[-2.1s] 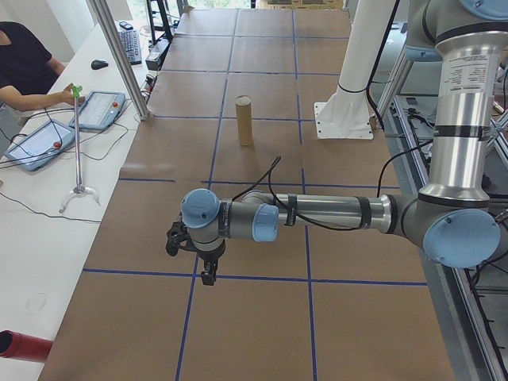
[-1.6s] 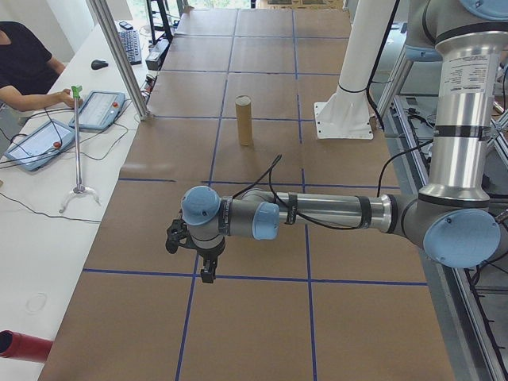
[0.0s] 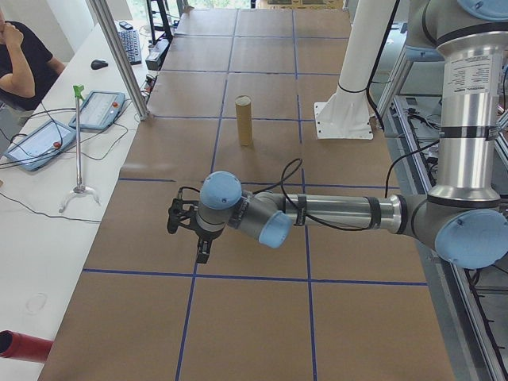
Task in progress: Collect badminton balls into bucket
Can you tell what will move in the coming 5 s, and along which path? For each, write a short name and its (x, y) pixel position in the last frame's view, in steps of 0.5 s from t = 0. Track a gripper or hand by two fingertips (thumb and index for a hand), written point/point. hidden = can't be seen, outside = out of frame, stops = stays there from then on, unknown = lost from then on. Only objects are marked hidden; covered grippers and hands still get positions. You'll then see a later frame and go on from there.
black robot gripper: (201, 264)/(203, 258) (222, 254)/(223, 248) (242, 245)/(243, 239) (254, 237)/(253, 231) (253, 232)/(252, 226) (252, 227)/(251, 221) (250, 224)/(250, 218) (249, 223)/(249, 219) (248, 217)/(248, 213) (249, 199)/(249, 195) (250, 177)/(250, 173)
person's hand: (8, 24)/(5, 22) (5, 23)/(3, 18) (3, 23)/(2, 14) (11, 29)/(11, 20) (32, 44)/(33, 40) (53, 60)/(56, 60) (68, 75)/(72, 79) (71, 93)/(77, 97) stops

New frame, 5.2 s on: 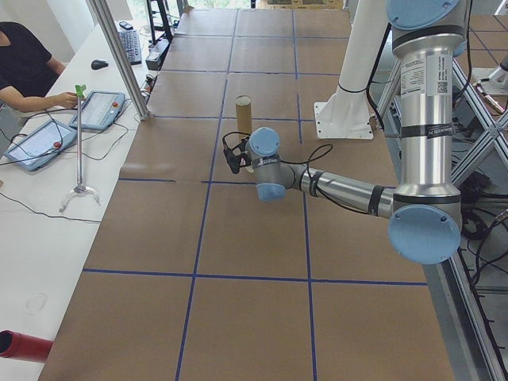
white shuttlecock: (252, 167) (250, 150) (248, 133) (239, 112) (233, 97) (239, 93) (245, 90) (249, 88) (248, 89) (247, 91) (245, 95)
black robot gripper: (250, 166)/(250, 162) (251, 149)/(250, 145) (251, 132)/(251, 128) (239, 109)/(241, 105) (232, 93)/(236, 89) (238, 90)/(241, 87) (244, 87)/(247, 85) (249, 85)/(252, 84) (249, 86)/(251, 84) stops

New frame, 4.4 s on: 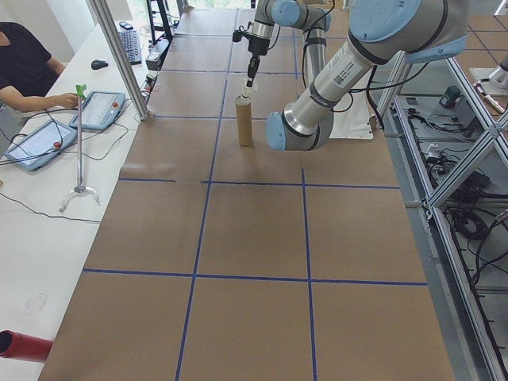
white shuttlecock: (248, 90) (246, 94) (243, 98) stops
black robot gripper: (248, 87)/(251, 85) (246, 87)/(250, 83) (243, 87)/(249, 81) (227, 92)/(236, 85) (208, 109)/(218, 99) (198, 142)/(207, 130) (194, 185)/(202, 174) (191, 229)/(197, 218) (194, 248)/(200, 238) (198, 264)/(204, 255) (202, 280)/(208, 272)

